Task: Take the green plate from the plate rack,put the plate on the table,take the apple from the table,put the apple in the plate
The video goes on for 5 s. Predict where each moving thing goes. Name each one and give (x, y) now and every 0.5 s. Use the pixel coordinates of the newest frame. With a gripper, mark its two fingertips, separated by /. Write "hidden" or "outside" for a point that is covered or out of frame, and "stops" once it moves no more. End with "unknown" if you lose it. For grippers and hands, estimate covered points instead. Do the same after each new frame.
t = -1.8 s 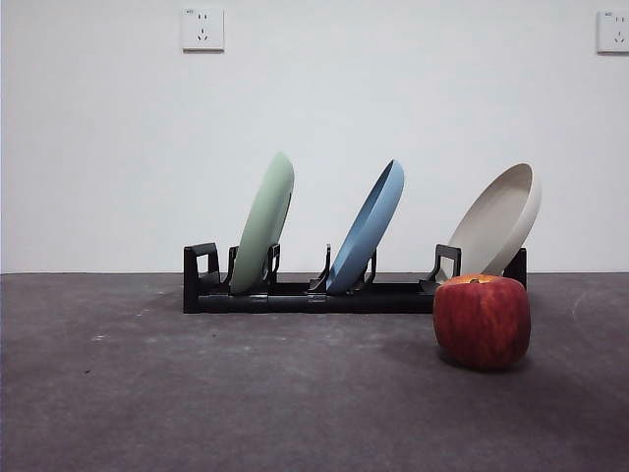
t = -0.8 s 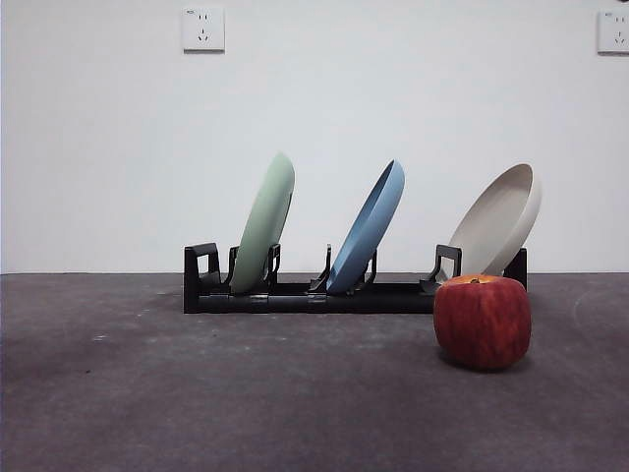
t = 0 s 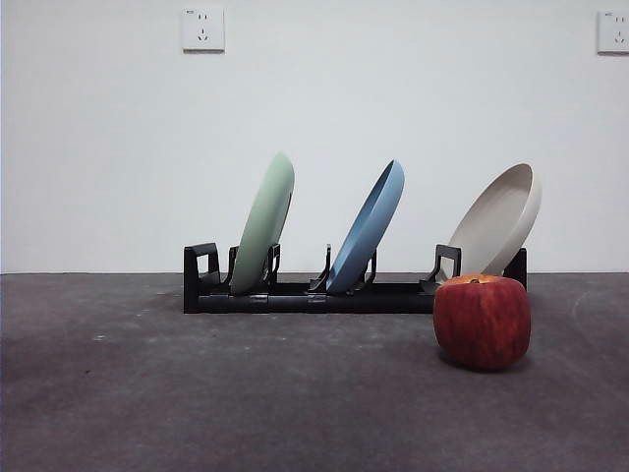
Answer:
green plate: (262, 223) (262, 223) (262, 223) (262, 223) (263, 222) (265, 199) (249, 119) (191, 52) (222, 248) (243, 306) (259, 352)
left gripper: outside outside (211, 86)/(266, 50) (258, 168)/(308, 153) (271, 187)/(301, 183) (275, 159)/(290, 162) (272, 118)/(287, 121) (224, 0)/(235, 4) (252, 234)/(261, 258) (271, 302)/(283, 331) (292, 291)/(314, 321)

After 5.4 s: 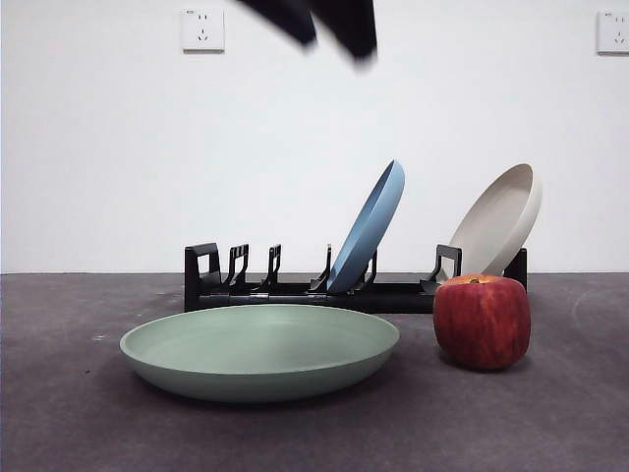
red apple: (482, 322) (482, 322) (484, 321) (483, 301) (349, 263) (275, 301) (264, 315) (259, 316) stops
right gripper: outside (457, 222)/(543, 247) (438, 333)/(526, 324) (439, 321)/(519, 309) (302, 274)/(385, 272) (230, 320)/(311, 308) (220, 342)/(308, 328) (277, 234)/(375, 243) outside outside outside

